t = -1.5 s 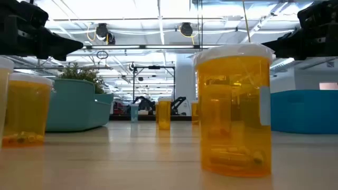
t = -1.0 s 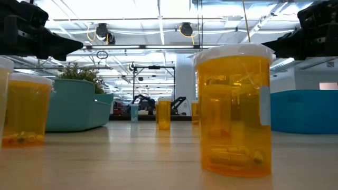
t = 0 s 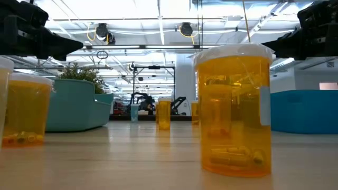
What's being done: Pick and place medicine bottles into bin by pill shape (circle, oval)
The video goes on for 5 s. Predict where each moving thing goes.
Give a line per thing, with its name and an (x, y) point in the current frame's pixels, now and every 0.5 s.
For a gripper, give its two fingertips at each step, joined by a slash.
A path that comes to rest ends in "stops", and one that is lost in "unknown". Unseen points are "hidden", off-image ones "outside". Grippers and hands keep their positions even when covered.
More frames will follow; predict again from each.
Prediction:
robot's right gripper: (261, 54)/(261, 54) (261, 54)/(261, 54) (261, 54)/(261, 54) (261, 54)/(261, 54) (261, 54)/(261, 54) (261, 54)/(261, 54) (261, 54)/(261, 54) (261, 37)/(261, 37) (254, 1)/(254, 1) (240, 3)/(240, 3) (236, 9)/(236, 9)

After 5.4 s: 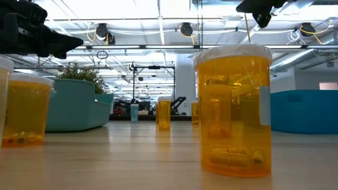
robot's left gripper: (82, 42)/(81, 41) (82, 34)/(81, 32) (84, 10)/(83, 8) outside (116, 9)/(115, 7) (117, 10)/(116, 8) (117, 10)/(116, 8) (117, 10)/(116, 9) (119, 14)/(118, 13) stops
robot's right gripper: (237, 9)/(237, 9) (235, 8)/(235, 8) (235, 15)/(235, 15) (229, 22)/(229, 22) (222, 36)/(222, 36) (204, 33)/(204, 33) (197, 54)/(198, 55) (200, 66)/(202, 67) (204, 87)/(205, 85) (209, 94)/(209, 92) (212, 98)/(212, 96)

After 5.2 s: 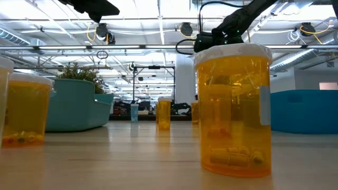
robot's right gripper: (211, 101)/(212, 99) (213, 105)/(214, 103) (215, 105)/(215, 104) (217, 105)/(217, 104) (220, 92)/(221, 92) (231, 60)/(232, 62) (263, 59)/(264, 60) (283, 84)/(285, 84) (283, 99)/(284, 98) (281, 103)/(283, 101) (279, 99)/(281, 97)

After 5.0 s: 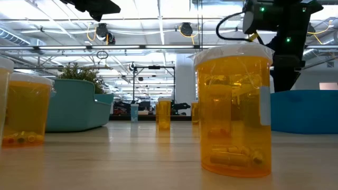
robot's left gripper: (120, 10)/(120, 9) (120, 10)/(119, 9) (120, 14)/(120, 13) (143, 28)/(139, 21) (162, 48)/(158, 43) (166, 77)/(162, 76) (167, 92)/(164, 92) (165, 95)/(161, 96) (165, 101)/(161, 104) (166, 103)/(163, 105) (166, 100)/(162, 102)
robot's right gripper: (279, 99)/(281, 97) (257, 74)/(261, 75) (236, 39)/(237, 45) (235, 29)/(234, 36) (235, 29)/(234, 35) (239, 35)/(237, 40) (240, 37)/(238, 42) (240, 37)/(238, 41) (239, 36)/(237, 40) (238, 34)/(236, 38) (237, 32)/(235, 37)

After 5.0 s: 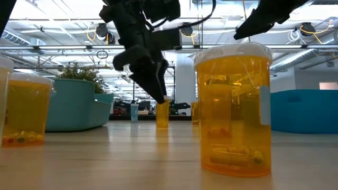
slim amber pill bottle with white cap: (162, 112) (171, 87) (179, 62) (183, 60) (189, 56) (206, 30) (220, 11) (229, 4) (232, 2) (230, 2) (228, 3)
robot's left gripper: (166, 100)/(162, 102) (169, 64)/(167, 64) (179, 53)/(177, 52) (182, 51)/(181, 49) (184, 45)/(183, 44) (178, 33)/(181, 31) (199, 22)/(202, 12) (212, 15)/(218, 1) (225, 17)/(235, 2) (225, 17)/(236, 2) (226, 13)/outside
robot's right gripper: (237, 32)/(235, 37) (207, 53)/(209, 56) (183, 59)/(186, 64) (181, 55)/(183, 59) (184, 55)/(185, 57) (204, 34)/(204, 38) (217, 1)/(215, 7) outside/(224, 2) outside outside outside/(222, 0)

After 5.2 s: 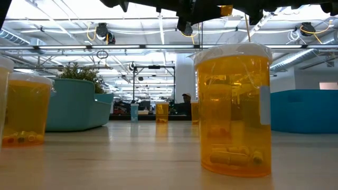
slim amber pill bottle with white cap: (227, 3) (227, 3) (228, 4) (221, 22) (217, 35) (214, 42) (212, 44) (212, 44) (213, 45) hidden hidden
robot's left gripper: (228, 11)/(235, 0) (229, 10)/(233, 3) (228, 13)/(232, 8) (220, 35)/(224, 31) (215, 45)/(219, 42) (211, 53)/(215, 51) (211, 54)/(214, 52) (211, 53)/(214, 52) (208, 57)/(213, 55) (200, 64)/(207, 62) (199, 66)/(206, 64)
robot's right gripper: outside/(222, 0) outside/(222, 0) outside/(225, 10) outside/(232, 13) (216, 19)/(216, 29) (216, 32)/(215, 36) (215, 32)/(215, 36) (215, 35)/(214, 39) (216, 35)/(215, 39) (243, 49)/(241, 51) (265, 76)/(263, 76)

